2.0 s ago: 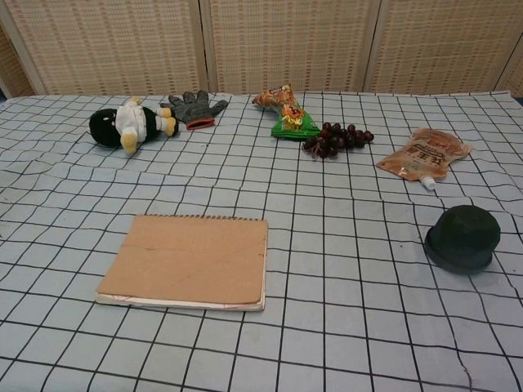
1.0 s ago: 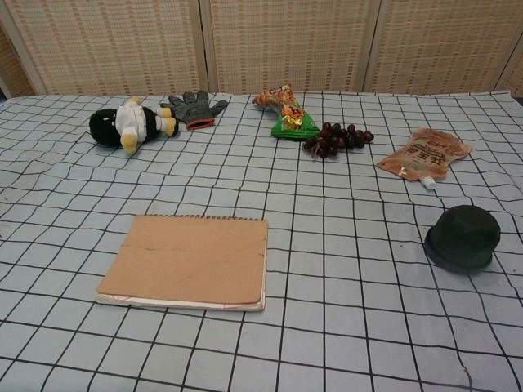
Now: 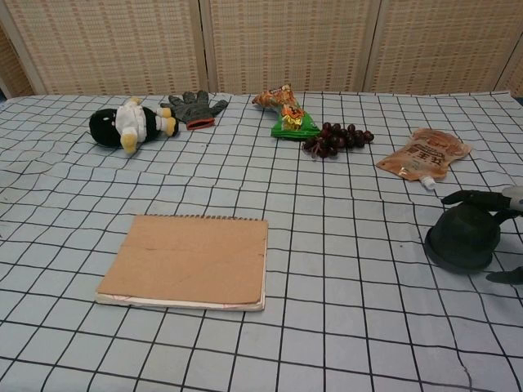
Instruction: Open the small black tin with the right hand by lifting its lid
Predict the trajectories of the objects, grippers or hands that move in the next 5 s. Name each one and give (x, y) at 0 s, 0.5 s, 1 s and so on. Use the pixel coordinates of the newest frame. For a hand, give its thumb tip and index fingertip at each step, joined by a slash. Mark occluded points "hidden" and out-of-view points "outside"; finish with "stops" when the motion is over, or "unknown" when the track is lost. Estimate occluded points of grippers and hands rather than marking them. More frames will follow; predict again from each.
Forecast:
black domed lid: (464, 236) (463, 238) (462, 240) (461, 244) (462, 218) (484, 193) (493, 186) (478, 175) (489, 180) (450, 187) (448, 187)
black round tin base: (458, 248) (458, 250) (457, 251) (455, 254) (454, 228) (478, 202) (488, 194) (469, 185) (483, 188) (441, 195) (439, 196)
right robot hand: (486, 277)/(441, 202) (469, 275)/(431, 212) (467, 277)/(431, 216) (465, 280)/(431, 225) (463, 256)/(430, 198) (489, 231)/(454, 171) (501, 224)/(462, 163) (478, 216)/(443, 152) (493, 218)/(458, 159) (455, 228)/(414, 162) (451, 229)/(414, 164)

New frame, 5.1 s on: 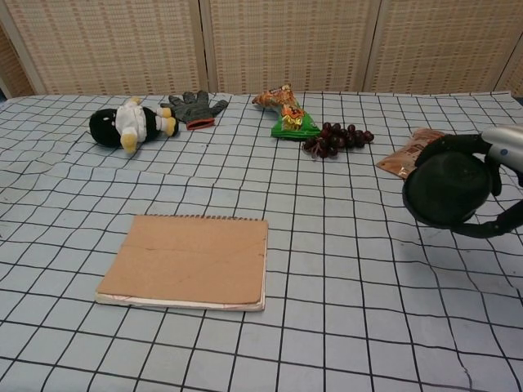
black domed lid: (449, 187) (468, 193) (488, 220) (492, 234) (492, 234) (496, 237) (499, 238) (500, 238) (499, 236) (499, 233) (498, 231)
black round tin base: (440, 196) (459, 203) (482, 230) (486, 244) (485, 246) (488, 249) (492, 250) (493, 251) (492, 248) stops
right robot hand: (451, 229)/(415, 165) (471, 234)/(433, 171) (496, 255)/(458, 194) (506, 266)/(463, 196) (510, 264)/(460, 193) (512, 263)/(468, 212) (517, 262)/(469, 212) (521, 248)/(467, 188) (521, 235)/(473, 186) (521, 235)/(485, 199) (520, 233)/(488, 201)

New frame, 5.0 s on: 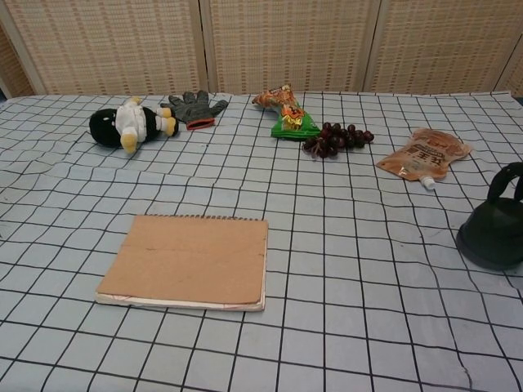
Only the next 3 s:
black domed lid: (498, 231) (494, 232) (494, 232) (492, 228) (503, 210) (521, 213) (521, 229)
right robot hand: (520, 233)/(488, 201) (516, 208)/(502, 185) (521, 229)/(481, 186) (519, 232)/(486, 192) (518, 222)/(490, 180) outside outside

